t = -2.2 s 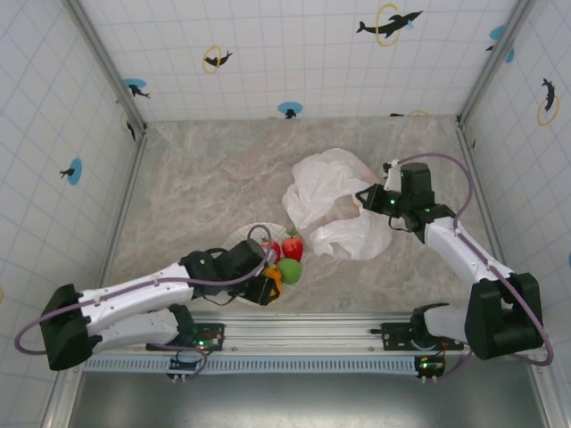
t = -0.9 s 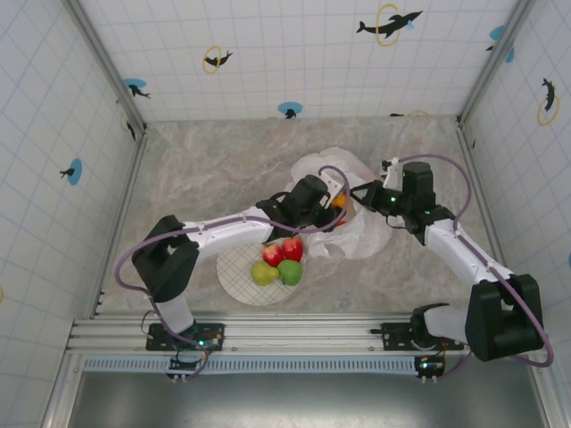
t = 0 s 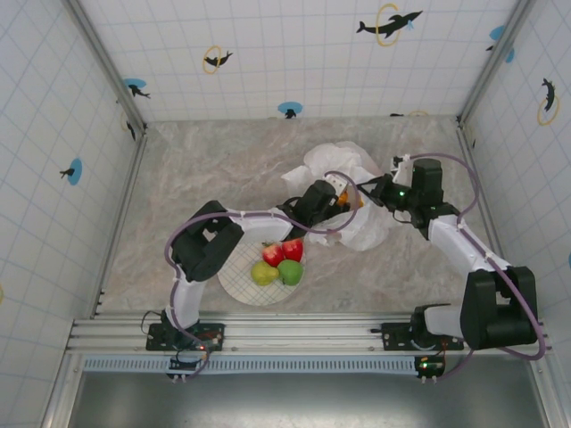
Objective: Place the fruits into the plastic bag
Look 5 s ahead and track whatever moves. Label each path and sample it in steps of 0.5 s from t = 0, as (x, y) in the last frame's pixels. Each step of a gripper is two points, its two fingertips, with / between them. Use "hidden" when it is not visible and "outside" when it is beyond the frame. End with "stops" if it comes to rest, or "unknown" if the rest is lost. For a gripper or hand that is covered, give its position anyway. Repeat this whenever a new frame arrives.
white plastic bag: (344, 195) (345, 195) (344, 195) (343, 195) (347, 194) (356, 182) (347, 189) stops
orange: (338, 200) (336, 201) (335, 201) (334, 202) (336, 202) (346, 207) (343, 210) stops
yellow-green pear: (265, 274) (265, 274) (265, 274) (265, 274) (265, 274) (265, 274) (265, 274) (265, 274) (265, 274) (268, 279) (272, 284)
robot's left gripper: (327, 192)/(348, 205) (324, 190)/(345, 203) (291, 209)/(309, 216) (283, 209)/(296, 207) (309, 209)/(310, 209) (324, 191)/(324, 191) (294, 204)/(306, 203) (249, 242)/(273, 243) (247, 272)/(274, 273) (253, 275)/(279, 275) (255, 276)/(278, 276)
robot's right gripper: (357, 184)/(357, 184) (361, 183)/(361, 183) (362, 183)/(362, 183) (362, 183)/(362, 183) (366, 181)/(366, 181) (392, 163)/(392, 163) (384, 171)/(384, 171) (379, 171)/(379, 171) (377, 174)/(377, 174) stops

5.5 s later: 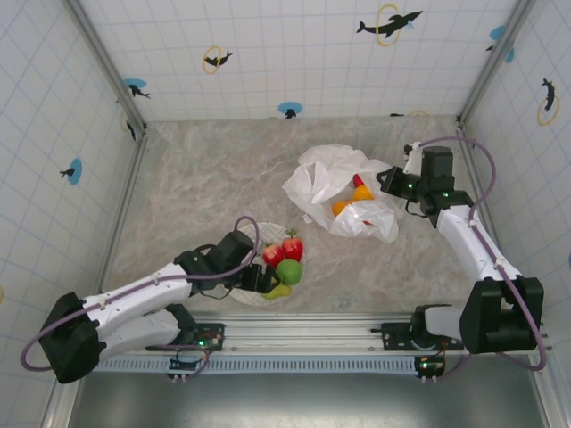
yellow-green pear: (275, 289) (276, 288) (272, 288) (288, 239) (309, 215) (330, 198) (335, 191) (329, 191) stops
robot's left gripper: (251, 277)/(278, 281) (255, 285)/(280, 289) (259, 287)/(276, 290) (268, 240)/(285, 245) (322, 196)/(338, 204) (330, 191)/(346, 200) (329, 182)/(350, 194) (324, 182)/(347, 194) (304, 184)/(324, 193) (263, 209)/(284, 212) (252, 245)/(274, 245)
robot's right gripper: (377, 176)/(377, 176) (377, 178)/(377, 178) (377, 178)/(377, 178) (373, 179)/(373, 179) (360, 182)/(360, 182) (360, 178)/(360, 178) (364, 178)/(364, 178) stops

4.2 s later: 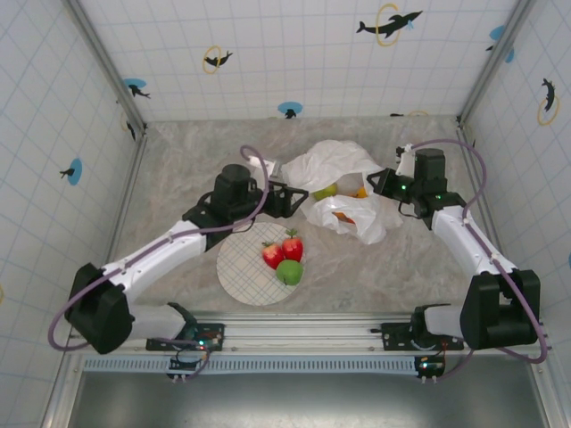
red apple: (272, 255) (272, 255) (273, 255) (274, 256) (267, 257) (268, 256) (268, 255) (286, 241) (307, 223) (328, 206) (337, 195)
robot's left gripper: (288, 187)/(307, 194) (253, 227)/(275, 228) (255, 247)/(277, 246) (260, 253)/(281, 253) (255, 250)/(274, 249) (256, 254)/(276, 253) (258, 255)/(273, 254) (257, 228)/(273, 227) (287, 181)/(302, 182) (324, 197)/(339, 203) (328, 185)/(343, 192)
robot's right gripper: (368, 177)/(368, 177) (368, 178)/(368, 178) (367, 180)/(367, 180) (367, 181)/(367, 181) (368, 181)/(368, 181) (368, 181)/(368, 181) (368, 181)/(368, 181) (368, 182)/(368, 182) (362, 183)/(362, 183) (351, 178)/(351, 178) (351, 178)/(351, 178)

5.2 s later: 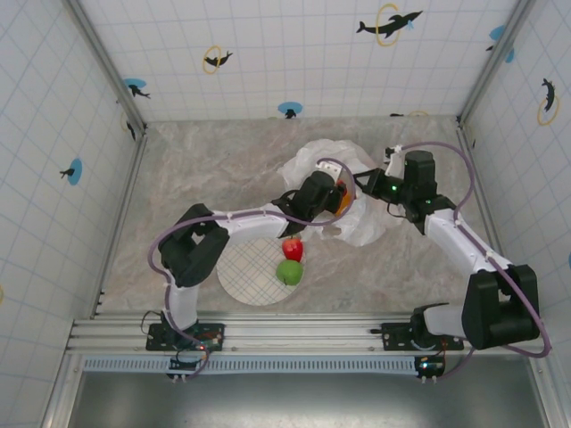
red apple: (337, 191) (339, 191) (344, 186) (348, 186) (347, 186) (347, 186) (347, 186) (347, 186) (347, 187) (345, 190) (344, 192)
green apple: (289, 272) (289, 272) (289, 272) (289, 272) (289, 272) (289, 272) (290, 272) (288, 271) (289, 265) (301, 239) (314, 213)
robot's left gripper: (328, 180)/(344, 187) (327, 178)/(348, 187) (327, 173)/(352, 183) (319, 182)/(341, 189) (298, 191)/(319, 196) (273, 230)/(295, 236) (274, 263)/(297, 271) (279, 270)/(299, 277) (276, 269)/(293, 275) (268, 242)/(286, 249) (295, 202)/(313, 209)
robot's right gripper: (353, 177)/(353, 177) (356, 175)/(356, 175) (357, 174)/(357, 174) (360, 179)/(360, 179) (361, 182)/(361, 182) (361, 182)/(361, 182) (361, 183)/(361, 183) (361, 183)/(361, 183) (361, 183)/(361, 183) (361, 183)/(361, 183) (352, 193)/(352, 193)

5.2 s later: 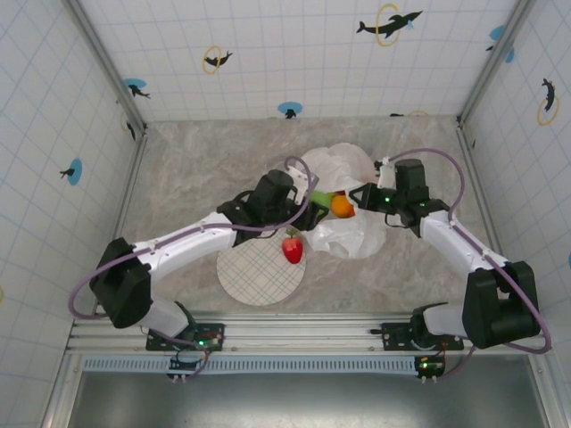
white plastic bag: (340, 201) (335, 196) (338, 191) (342, 187) (345, 183) (344, 185) (343, 188) stops
red apple: (344, 193) hidden (346, 189) (349, 185) stops
green apple: (319, 202) (338, 201) (338, 187) (341, 183) (344, 179) (343, 178) (341, 176) stops
robot's left gripper: (310, 203)/(327, 212) (329, 198)/(345, 208) (328, 183)/(345, 192) (335, 169)/(354, 179) (333, 169)/(357, 181) (329, 169)/(354, 182) (329, 169)/(351, 182) (327, 185)/(345, 200) (293, 211)/(312, 222) (262, 232)/(284, 233) (274, 243)/(297, 245)
robot's right gripper: (349, 194)/(349, 194) (347, 184)/(347, 184) (353, 177)/(353, 177) (360, 163)/(360, 163) (361, 162)/(361, 162) (361, 166)/(361, 166) (360, 178)/(360, 178) stops

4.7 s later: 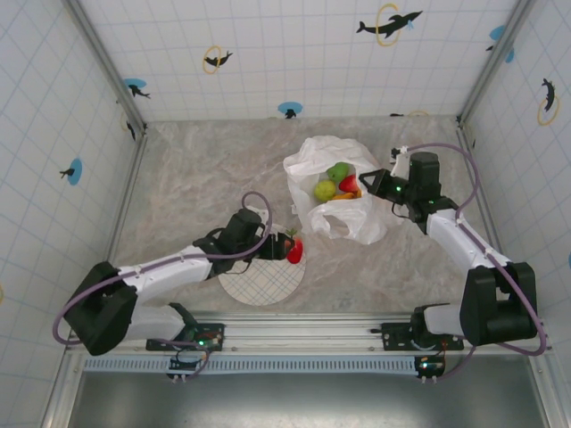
red apple with leafy stem: (293, 250) (293, 250) (294, 251) (291, 252) (285, 246) (291, 217) (312, 198) (327, 187) (333, 181) stops
robot's left gripper: (271, 241)/(293, 243) (276, 244)/(299, 245) (287, 245)/(309, 247) (289, 244)/(307, 248) (276, 237)/(294, 241) (290, 203)/(308, 209) (312, 182)/(328, 190) (323, 181)/(339, 189) (333, 167)/(350, 174) (334, 167)/(356, 174) (330, 165)/(352, 174)

